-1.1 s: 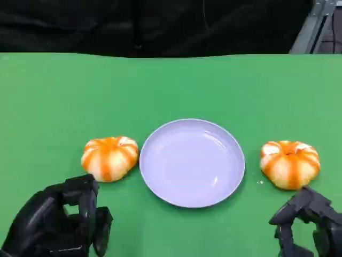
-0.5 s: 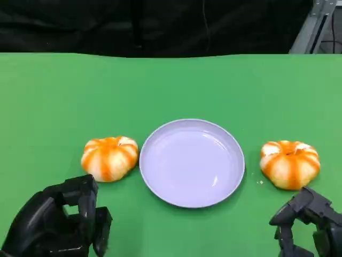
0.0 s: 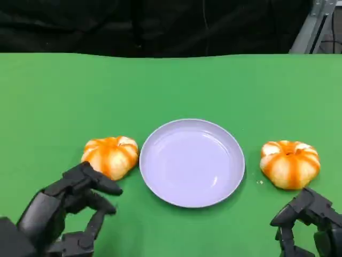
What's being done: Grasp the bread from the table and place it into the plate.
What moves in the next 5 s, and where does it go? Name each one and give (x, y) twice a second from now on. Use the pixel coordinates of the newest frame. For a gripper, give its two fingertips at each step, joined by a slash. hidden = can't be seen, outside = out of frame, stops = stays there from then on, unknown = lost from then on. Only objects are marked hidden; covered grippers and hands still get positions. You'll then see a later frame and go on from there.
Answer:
orange striped bread bun: (110, 158) (110, 158) (110, 158) (110, 158) (110, 158) (110, 158) (110, 158) (112, 158) (126, 142) (150, 136) (179, 139)
left gripper: (102, 212)/(122, 192) (131, 212)/(137, 152) (127, 203)/(134, 145) (110, 184)/(114, 134) (110, 182)/(117, 136) (110, 182)/(119, 140) (110, 181)/(120, 142) (110, 176)/(121, 143) (122, 160)/(130, 128) (146, 156)/(153, 121) (175, 160)/(183, 123)

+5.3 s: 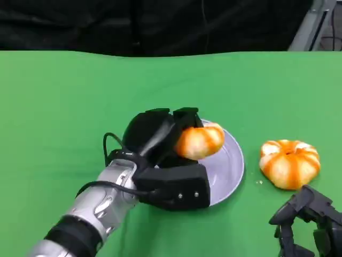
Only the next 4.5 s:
orange striped bread bun: (197, 141) (197, 155) (192, 163) (192, 162) (203, 171) (208, 175) stops
left gripper: (192, 162)/(202, 125) (191, 174)/(203, 140) (185, 181)/(202, 149) (185, 181)/(203, 148) (187, 166)/(198, 118) (191, 159)/(196, 105) (171, 165)/(181, 130) (134, 177)/(156, 174) (96, 218)/(100, 228) (79, 239)/(84, 238)

